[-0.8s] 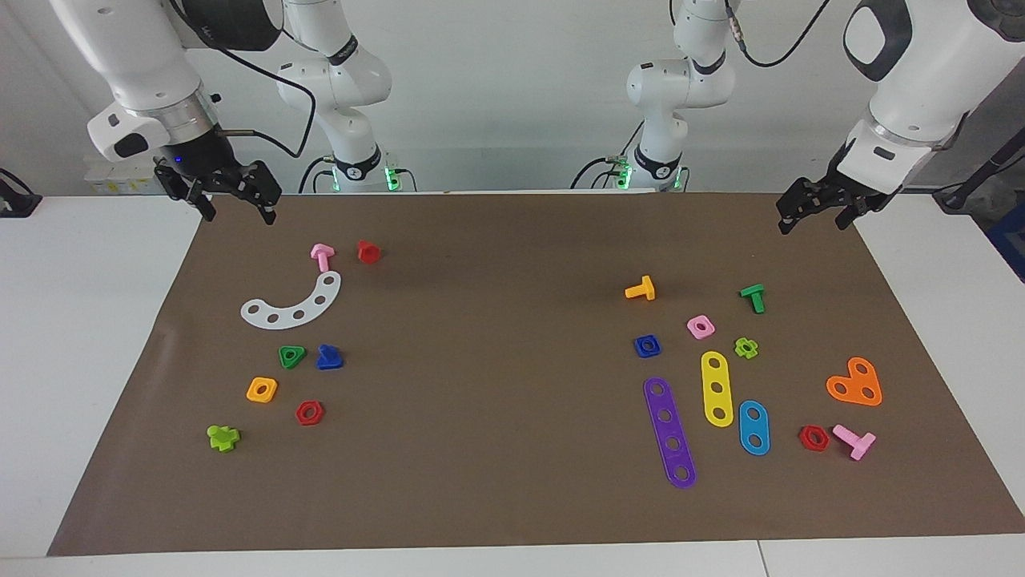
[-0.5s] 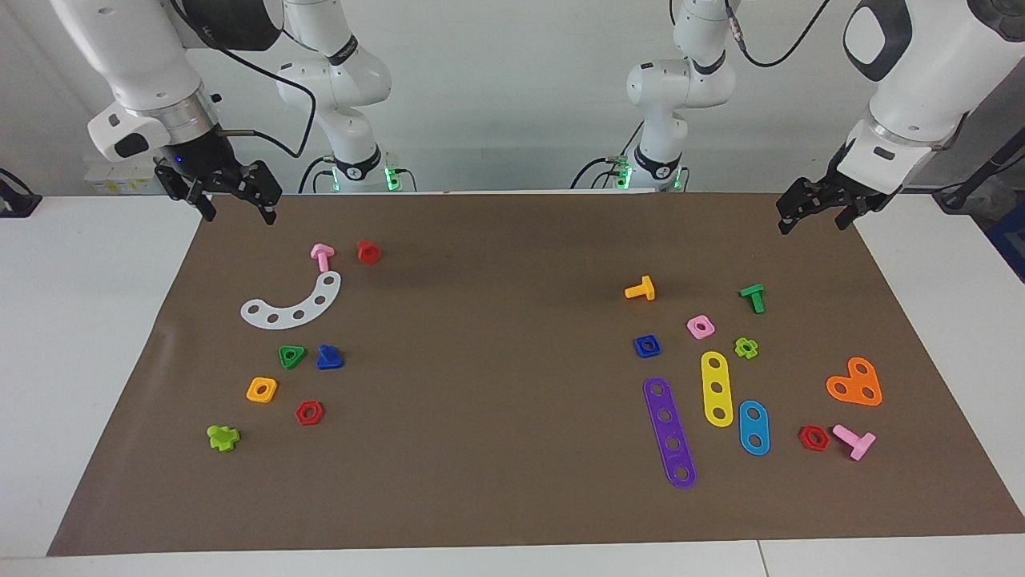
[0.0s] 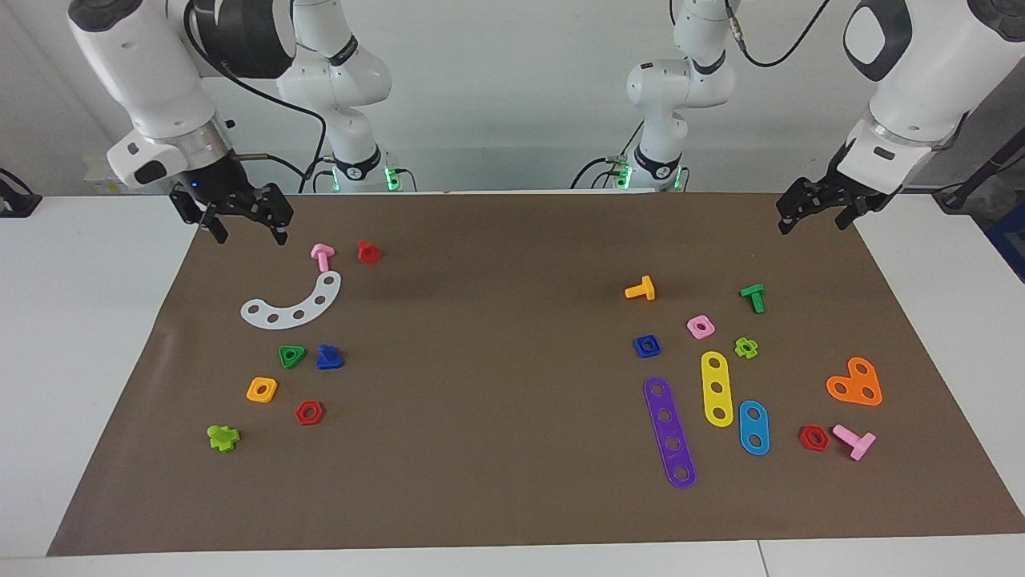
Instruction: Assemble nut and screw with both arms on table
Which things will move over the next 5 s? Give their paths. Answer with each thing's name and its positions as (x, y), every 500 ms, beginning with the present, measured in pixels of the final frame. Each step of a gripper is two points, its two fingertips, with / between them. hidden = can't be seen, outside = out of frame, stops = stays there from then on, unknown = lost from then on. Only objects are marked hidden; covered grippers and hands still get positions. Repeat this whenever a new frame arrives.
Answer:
blue triangular-head screw: (328, 357) (328, 357) (328, 357) (328, 357) (326, 358) (369, 349) (466, 338) (545, 347) (559, 354) stops
robot's left gripper: (788, 228)/(841, 223) (788, 228)/(841, 223) (786, 228)/(839, 223) (780, 229)/(832, 224) (768, 241)/(818, 237) (704, 288)/(745, 283) (658, 340)/(700, 334) (638, 355)/(677, 348) (638, 352)/(669, 347) stops
robot's right gripper: (226, 241)/(281, 242) (289, 355)/(339, 343) (307, 362)/(345, 349) (319, 358)/(333, 353) (321, 358)/(330, 355) (330, 340)/(341, 338) (470, 334)/(481, 333) (551, 349)/(561, 349) (559, 353)/(569, 352) (556, 352)/(573, 351) (493, 342)/(543, 343)

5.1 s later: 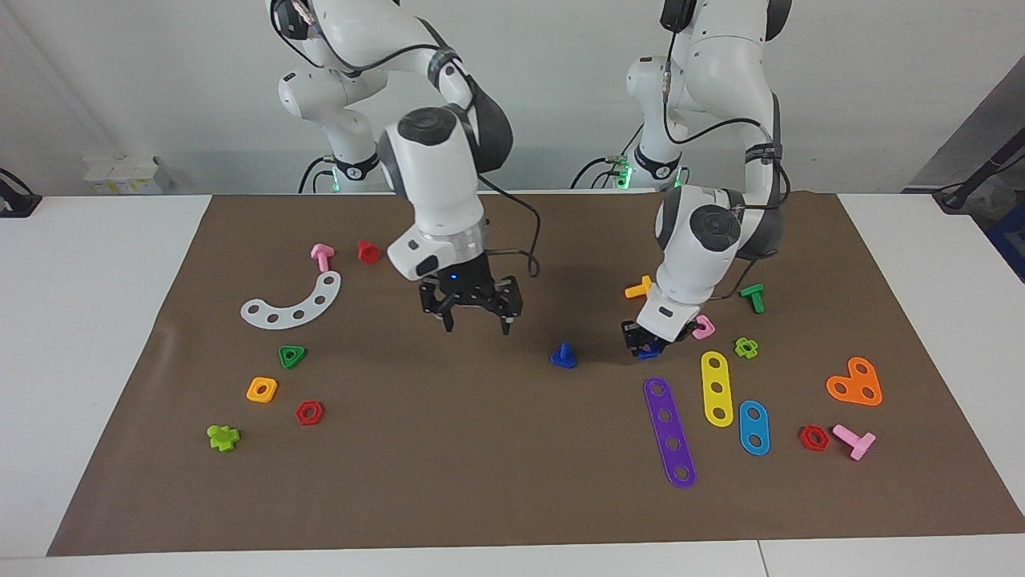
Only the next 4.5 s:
blue square nut: (647, 348) (594, 338) (573, 336) (569, 336) (567, 341) (565, 346) stops
robot's left gripper: (637, 352)/(657, 349) (582, 341)/(604, 338) (560, 338)/(581, 334) (558, 342)/(579, 337) (558, 348)/(578, 343) (557, 351)/(577, 346) (556, 352)/(577, 348) (550, 353)/(591, 344) (644, 366)/(687, 355) (750, 311)/(796, 308)
robot's right gripper: (451, 329)/(503, 332) (314, 275)/(368, 279) (229, 249)/(283, 250) (202, 226)/(258, 227) (190, 214)/(249, 213) (200, 214)/(259, 214) stops

